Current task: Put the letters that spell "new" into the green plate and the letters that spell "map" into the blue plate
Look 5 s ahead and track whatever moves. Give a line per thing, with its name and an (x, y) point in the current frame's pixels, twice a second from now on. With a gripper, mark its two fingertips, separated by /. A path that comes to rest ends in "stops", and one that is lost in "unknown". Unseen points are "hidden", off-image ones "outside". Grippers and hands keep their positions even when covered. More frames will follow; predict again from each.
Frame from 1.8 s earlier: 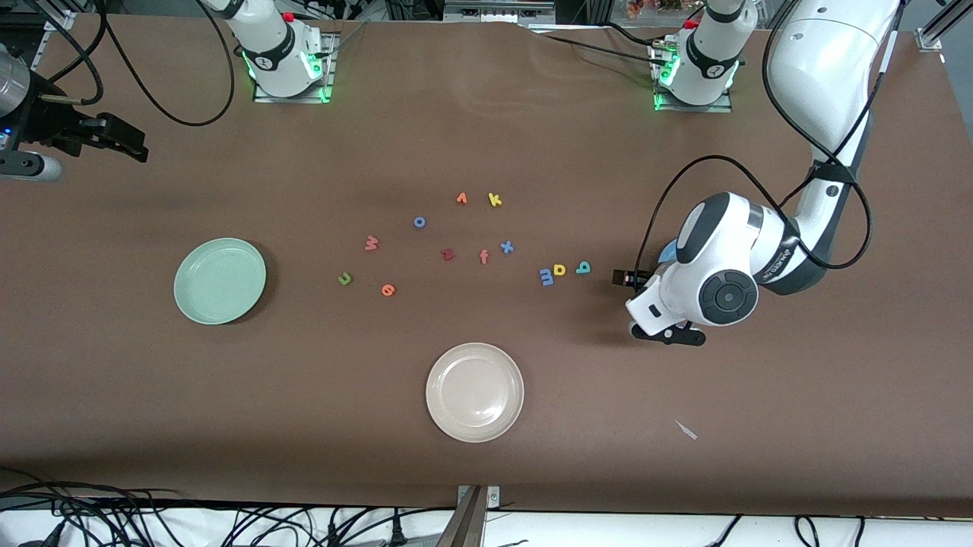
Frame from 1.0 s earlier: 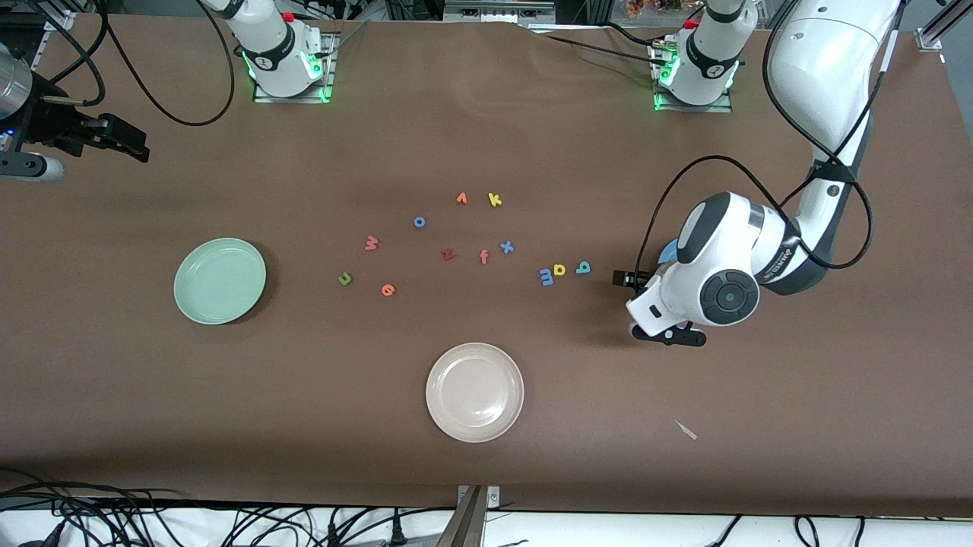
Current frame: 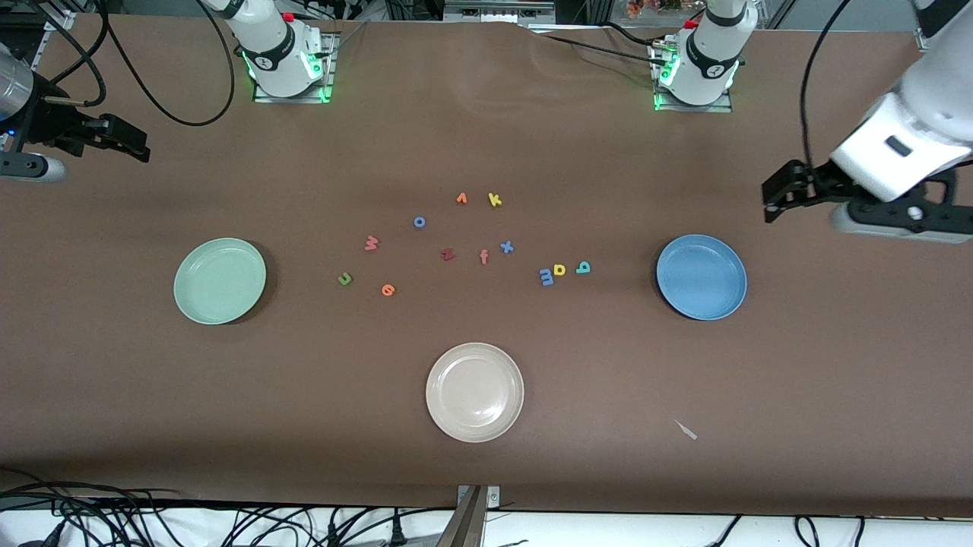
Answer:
robot's left gripper: (767, 216)/(835, 223) (769, 205)/(833, 211) (769, 183)/(833, 188) stops

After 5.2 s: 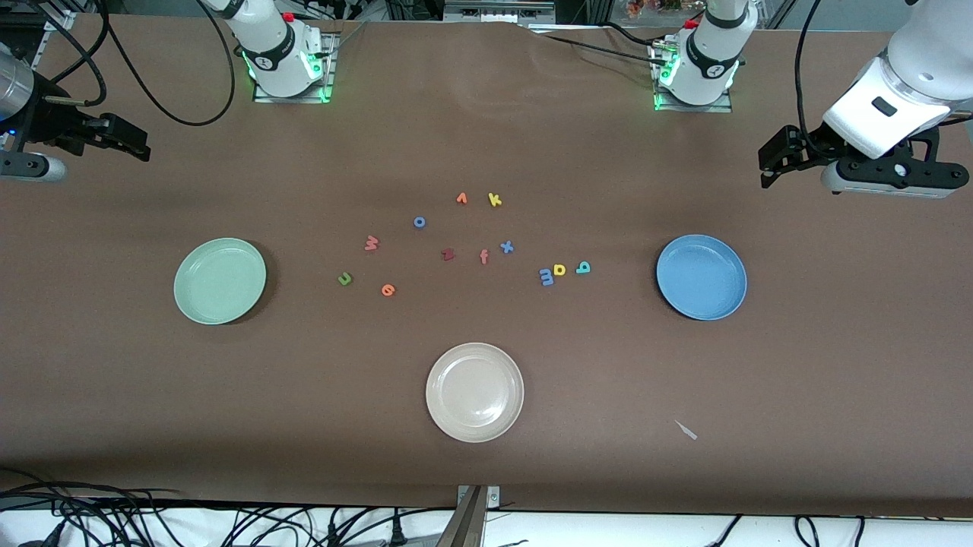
robot's right gripper: (85, 150)/(145, 155) (85, 150)/(145, 155) (88, 152)/(149, 157) (105, 166)/(164, 170) (149, 191)/(203, 193) (176, 204)/(229, 203) (223, 239)/(271, 235) (265, 269)/(307, 258) (291, 284)/(330, 270) (311, 285)/(348, 269) (326, 289)/(356, 274)

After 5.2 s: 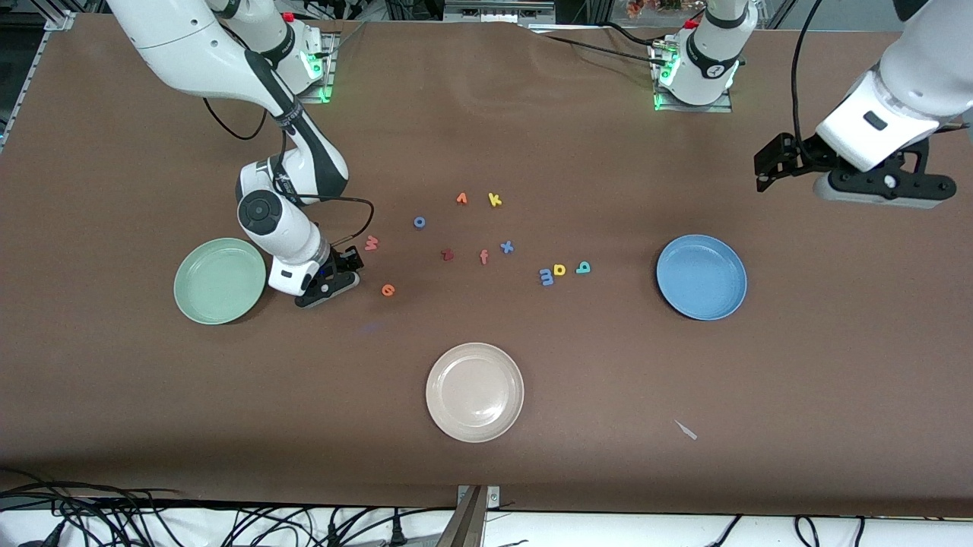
robot's left gripper: (760, 186)/(823, 192) (705, 241)/(757, 249) (639, 291)/(681, 301) (637, 295)/(680, 305) (598, 304)/(638, 313) (580, 280)/(619, 288) (565, 253)/(602, 263) (574, 259)/(601, 268) (573, 260)/(597, 269) (581, 266)/(592, 270) (594, 269)/(604, 273)
robot's right gripper: (329, 288)/(355, 276) (333, 288)/(352, 278) (339, 286)/(353, 279) (341, 285)/(351, 280) (330, 283)/(340, 277) (255, 276)/(266, 273) (207, 279)/(218, 275) (208, 279)/(232, 271) (218, 265)/(260, 257) (263, 240)/(306, 243) (317, 222)/(356, 236)

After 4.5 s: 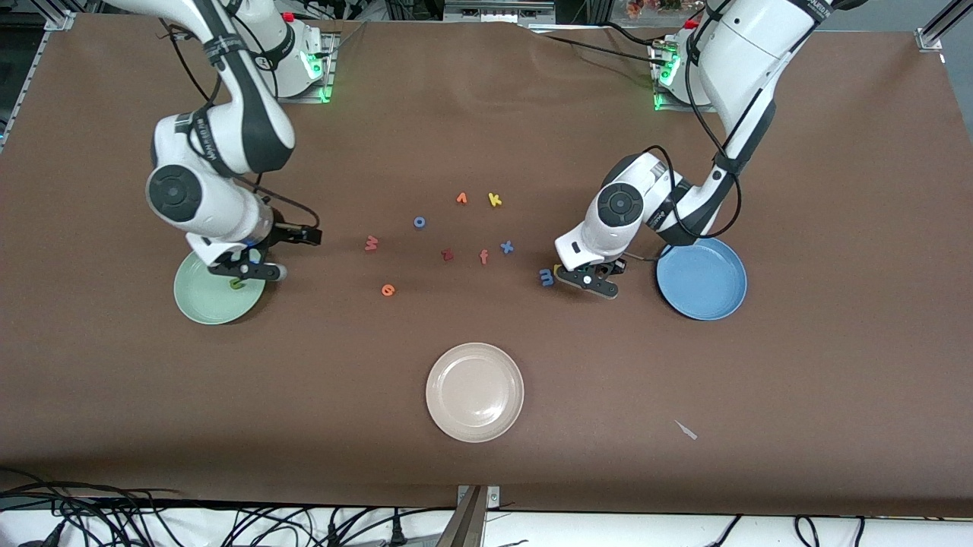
robot's left gripper: (581, 266)/(592, 270) (599, 269)/(610, 273) (681, 286)/(692, 291) (678, 278)/(704, 291) (596, 263)/(637, 276) (540, 239)/(576, 255) (548, 245)/(575, 272) (552, 254)/(576, 283) (552, 259)/(571, 282) (557, 269)/(565, 279) (591, 272)/(600, 281)
robot's right gripper: (269, 237)/(312, 241) (323, 221)/(361, 235) (342, 220)/(378, 234) (354, 235)/(388, 248) (350, 237)/(383, 249) (355, 238)/(385, 248) (361, 241)/(384, 249) (367, 244)/(378, 248) (351, 245)/(361, 248) (228, 250)/(241, 250) (195, 262)/(217, 260)

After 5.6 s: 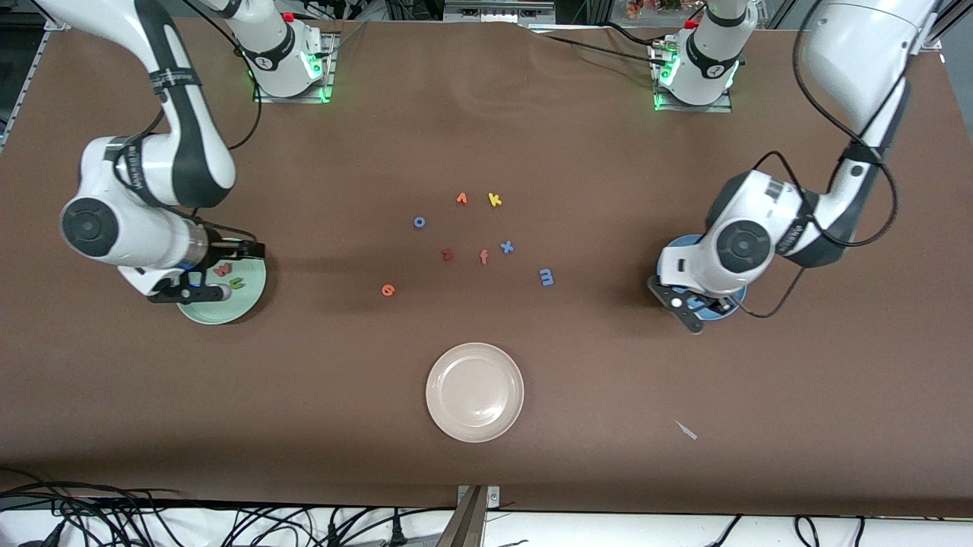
orange letter e: (388, 289) (388, 289) (388, 289) (388, 289) (388, 289) hidden hidden hidden hidden hidden (233, 275)
robot's left gripper: (686, 286)/(696, 297) (682, 274)/(701, 296) (622, 265)/(658, 291) (552, 268)/(594, 275) (529, 266)/(568, 267) (525, 270)/(559, 270) (534, 278)/(560, 277) (535, 279)/(551, 278) (547, 278)/(559, 277) (612, 272)/(625, 272) (667, 277)/(680, 279)
robot's right gripper: (214, 256)/(258, 255) (309, 258)/(350, 266) (350, 272)/(387, 284) (365, 277)/(400, 291) (372, 281)/(405, 294) (375, 285)/(403, 296) (379, 288)/(398, 295) (384, 291)/(394, 295) (355, 291)/(366, 294) (264, 277)/(277, 277) (215, 274)/(230, 270)

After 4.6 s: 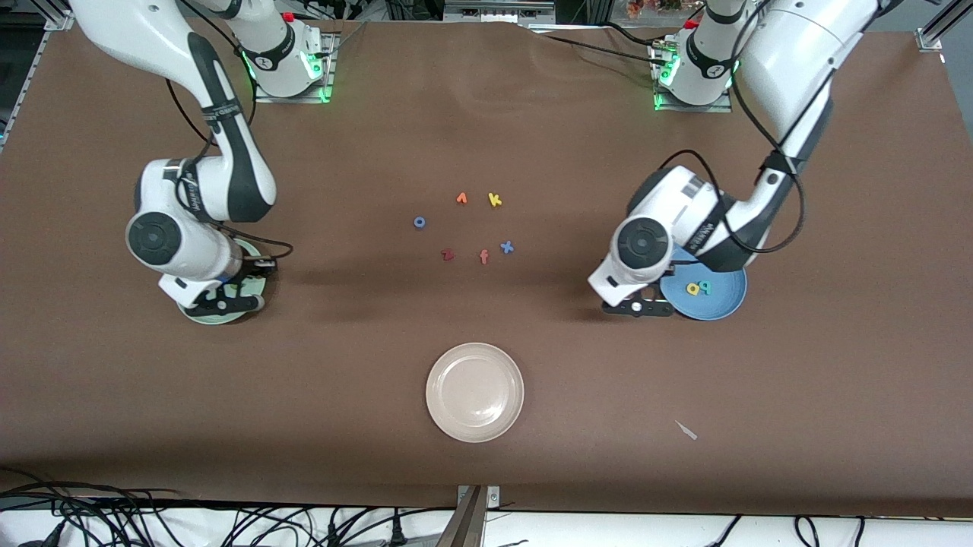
robot's left gripper: (629, 272)/(641, 272) (670, 276)/(682, 278) (661, 276)/(691, 282) (676, 265)/(727, 273) (741, 245)/(802, 245) (770, 218)/(830, 218) (773, 188)/(834, 189) stops
robot's right gripper: (250, 275)/(263, 274) (210, 274)/(232, 269) (185, 265)/(229, 252) (171, 237)/(220, 220) (198, 220)/(250, 206) (174, 220)/(230, 204) (101, 170)/(163, 163) (102, 170)/(162, 168) (91, 171)/(151, 170) stops

